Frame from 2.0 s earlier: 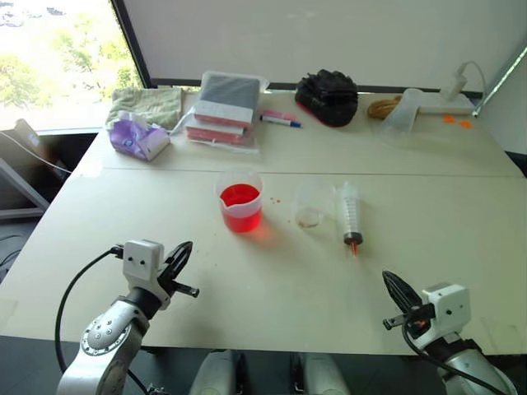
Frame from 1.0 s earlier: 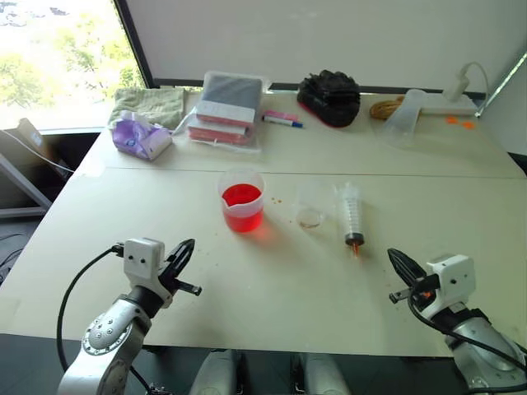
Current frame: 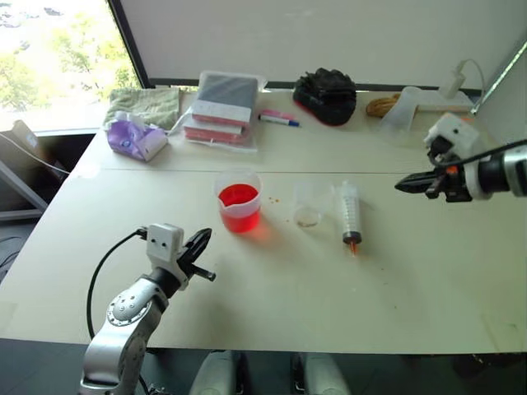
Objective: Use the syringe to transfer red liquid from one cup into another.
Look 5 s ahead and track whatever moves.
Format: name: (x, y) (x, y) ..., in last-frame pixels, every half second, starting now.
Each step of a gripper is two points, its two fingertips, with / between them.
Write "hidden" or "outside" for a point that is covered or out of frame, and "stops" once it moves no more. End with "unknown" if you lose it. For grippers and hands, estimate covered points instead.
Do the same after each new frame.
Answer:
clear syringe with orange tip: (351, 216) (351, 216) (351, 216) (351, 216) (353, 216) (365, 214) (392, 197) (357, 66) (256, 63) (236, 118) (226, 158)
left gripper: (208, 229)/(212, 230) (206, 227)/(209, 229) (205, 223)/(208, 225) (203, 224)/(206, 225) (200, 223)/(204, 224) (202, 222)/(205, 224) (206, 220)/(209, 221) (206, 207)/(209, 210) (172, 147)/(176, 151) (176, 94)/(181, 98) (185, 87)/(189, 91)
right gripper: (394, 187)/(398, 184) (366, 195)/(371, 192) (344, 197)/(365, 190) (332, 207)/(367, 205) (336, 220)/(369, 218) (349, 215)/(377, 214) (378, 195)/(402, 195) (343, 65)/(365, 63) (233, 69)/(270, 63) (217, 130)/(247, 118) (211, 170)/(235, 154)

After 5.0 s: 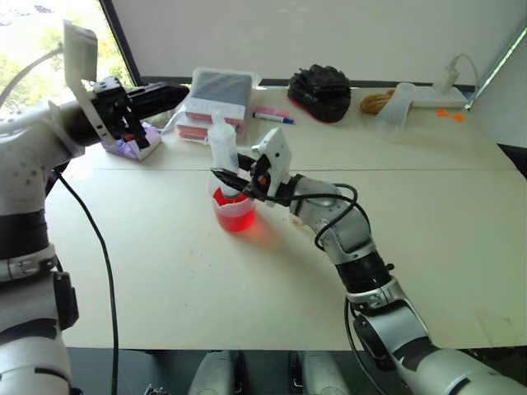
left gripper: (185, 87)/(189, 91) (194, 101)/(199, 105) (189, 112)/(198, 124) (195, 124)/(205, 136) (209, 125)/(218, 136) (218, 126)/(224, 133) (222, 125)/(227, 130) (224, 123)/(229, 128) (225, 115)/(230, 120) (224, 112)/(229, 117) (224, 111)/(229, 116)

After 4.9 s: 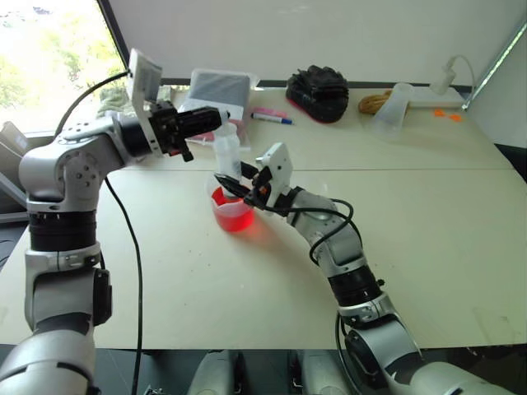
clear syringe with orange tip: (229, 158) (227, 158) (224, 160) (221, 162) (231, 145) (256, 131) (298, 130) (323, 131) (317, 132) (318, 133) (321, 138)
left gripper: (224, 111)/(229, 116) (223, 109)/(228, 114) (212, 107)/(220, 118) (201, 105)/(212, 123) (172, 119)/(188, 132) (177, 109)/(193, 120) (213, 82)/(228, 93) (261, 67)/(275, 78) (309, 67)/(322, 80) (322, 71)/(329, 83) (326, 83)/(331, 87)
right gripper: (214, 174)/(237, 161) (213, 176)/(236, 164) (211, 179)/(234, 165) (208, 181)/(231, 166) (217, 165)/(242, 152) (238, 151)/(266, 138) (279, 148)/(308, 138) (302, 148)/(332, 140) (296, 150)/(326, 142) stops

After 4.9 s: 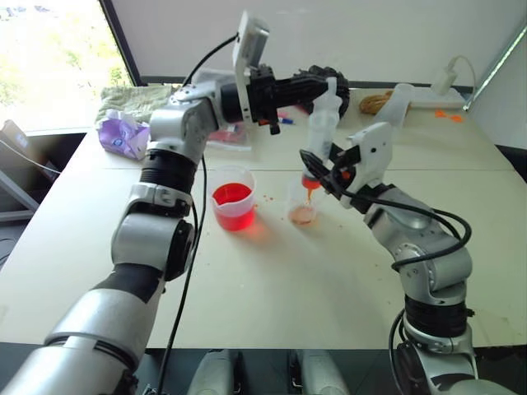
clear syringe with orange tip: (321, 137) (320, 141) (318, 147) (321, 148) (321, 147) (318, 144) (347, 122) (384, 94) (389, 151) (375, 203) (367, 216)
left gripper: (327, 81)/(331, 86) (325, 91)/(329, 95) (323, 102)/(327, 106) (321, 112)/(325, 117) (307, 101)/(311, 104) (284, 75)/(288, 78) (261, 104)/(265, 106) (250, 124)/(253, 126) (242, 148)/(246, 150) (239, 158)/(242, 161) (238, 159)/(242, 162)
right gripper: (300, 151)/(329, 143) (299, 153)/(328, 145) (297, 155)/(327, 147) (300, 156)/(330, 149) (301, 155)/(331, 148) (296, 153)/(328, 146) (326, 132)/(355, 123) (362, 104)/(390, 95) (372, 157)/(395, 147) (360, 204)/(381, 194) (349, 213)/(378, 200)

